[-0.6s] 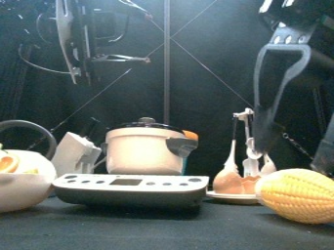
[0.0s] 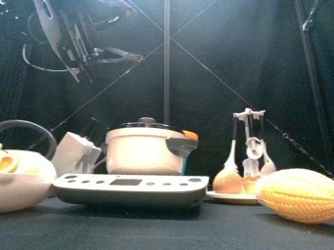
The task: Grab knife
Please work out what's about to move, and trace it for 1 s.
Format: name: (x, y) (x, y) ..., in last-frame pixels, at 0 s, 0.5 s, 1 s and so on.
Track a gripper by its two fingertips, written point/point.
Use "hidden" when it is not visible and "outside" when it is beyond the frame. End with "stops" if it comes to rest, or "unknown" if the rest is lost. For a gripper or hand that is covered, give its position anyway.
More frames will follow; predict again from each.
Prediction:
robot's left gripper: (145, 63)/(130, 14) (148, 66)/(128, 22) (148, 67)/(129, 22)

